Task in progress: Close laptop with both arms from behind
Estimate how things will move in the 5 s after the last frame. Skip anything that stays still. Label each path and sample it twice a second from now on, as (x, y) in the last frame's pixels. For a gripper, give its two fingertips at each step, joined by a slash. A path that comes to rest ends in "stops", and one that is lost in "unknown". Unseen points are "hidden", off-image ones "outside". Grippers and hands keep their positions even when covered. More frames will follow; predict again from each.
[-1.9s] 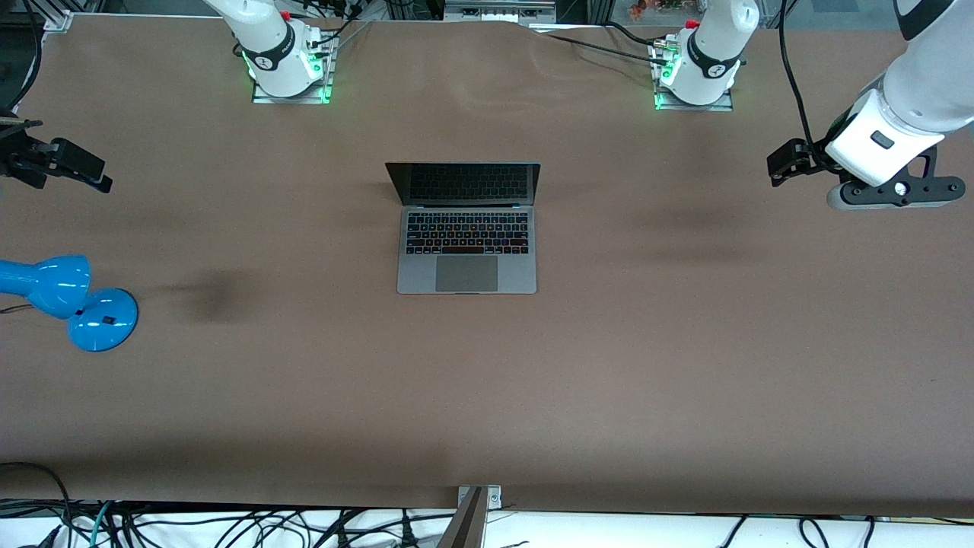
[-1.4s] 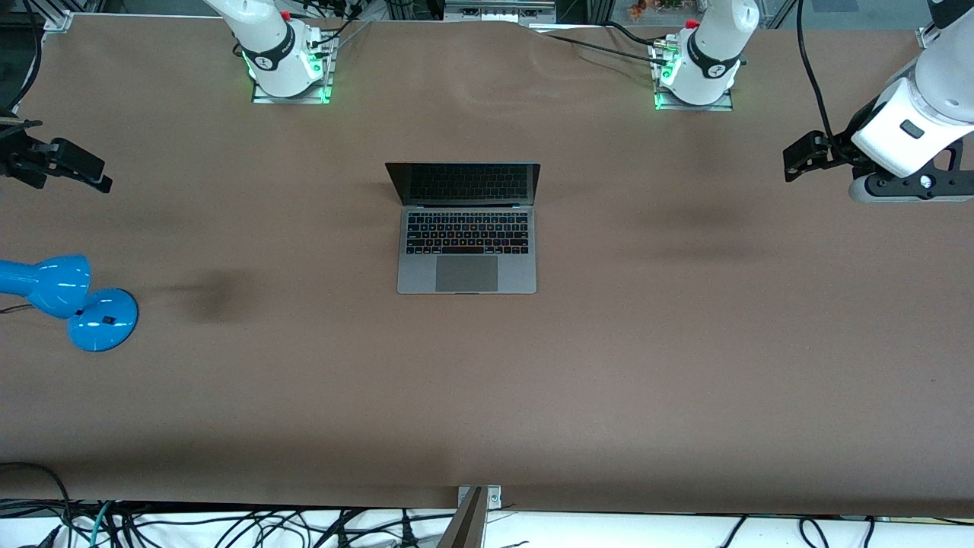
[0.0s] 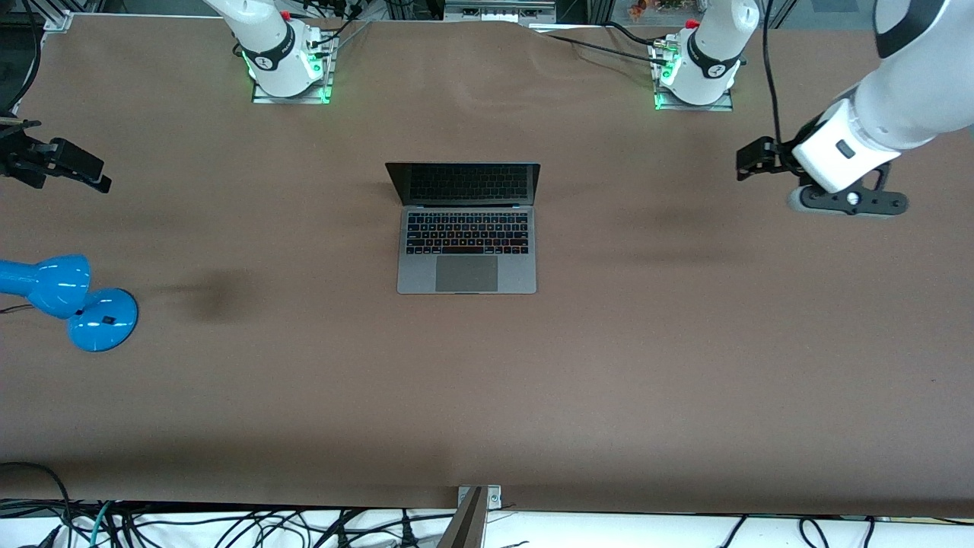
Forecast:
robot's left gripper: (739, 174)/(796, 179) (671, 159)/(723, 161) (596, 138)/(646, 138) (533, 132)/(572, 126) (527, 119)/(529, 118) (514, 131)/(514, 131) (519, 153)/(520, 153) (524, 163)/(524, 163) (524, 170)/(525, 169) stops
robot's right gripper: (45, 183)/(106, 188) (45, 183)/(105, 187) (58, 176)/(118, 180) (157, 144)/(213, 137) (271, 141)/(315, 122) (346, 129)/(392, 119) (402, 111)/(446, 112) (415, 102)/(431, 102) (414, 131)/(415, 131) (405, 165)/(406, 165) (413, 189)/(413, 189)

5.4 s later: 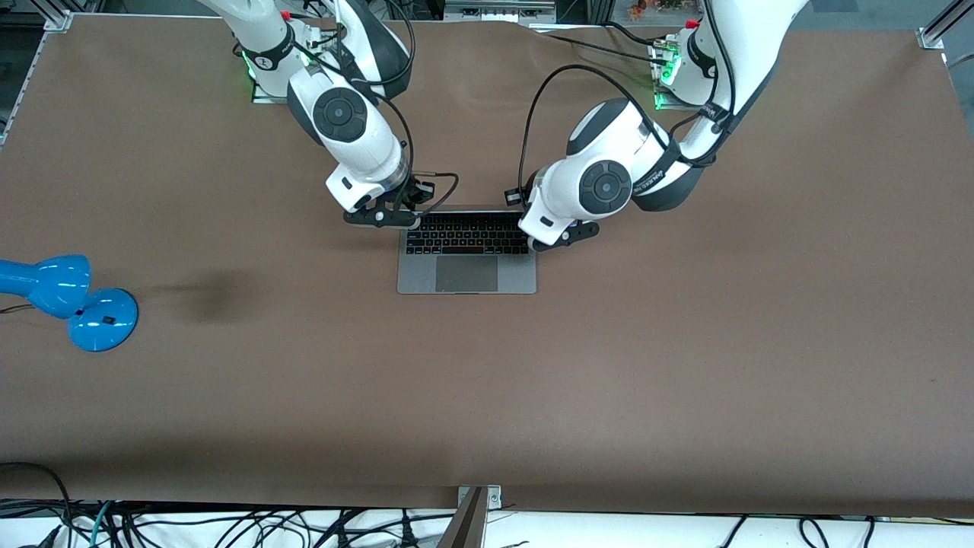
robot's left gripper: (523, 192)/(524, 191) (523, 216)/(524, 216) (521, 236)/(522, 236) (527, 250)/(527, 250) (527, 261)/(528, 261) (525, 264)/(530, 262) (519, 277)/(550, 265) (566, 252)/(610, 242) (649, 236)/(701, 233) (733, 204)/(792, 204) (767, 174)/(833, 179)
robot's right gripper: (410, 206)/(411, 206) (404, 234)/(405, 234) (404, 258)/(404, 258) (409, 279)/(409, 279) (408, 287)/(409, 287) (405, 296)/(412, 297) (366, 288)/(403, 291) (300, 276)/(345, 281) (222, 278)/(269, 282) (128, 256)/(183, 260) (46, 156)/(111, 165)

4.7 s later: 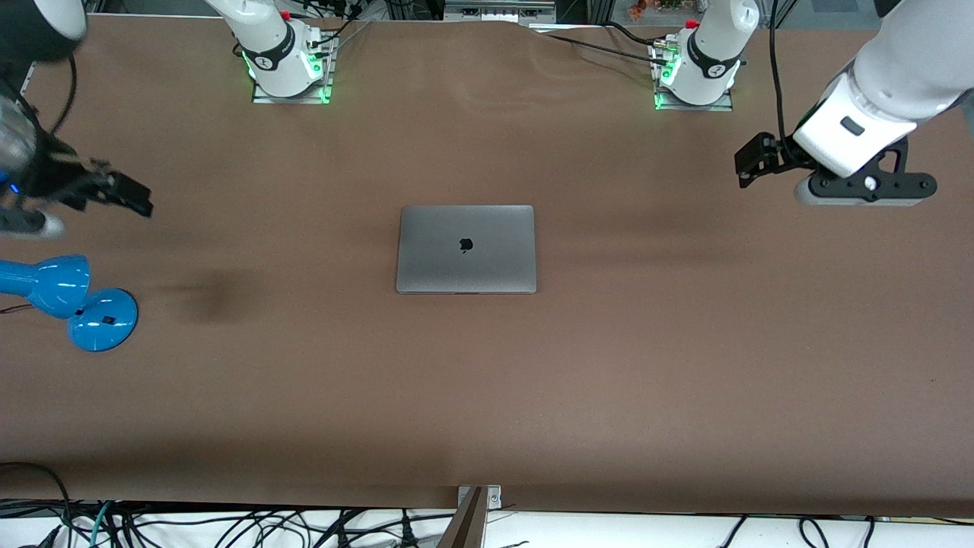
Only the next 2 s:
robot's left gripper: (743, 182)/(807, 183) (783, 175)/(851, 180) (767, 170)/(834, 173) (748, 181)/(809, 184) (750, 171)/(811, 173)
robot's right gripper: (86, 205)/(146, 211) (44, 140)/(108, 150) (77, 161)/(138, 168) stops

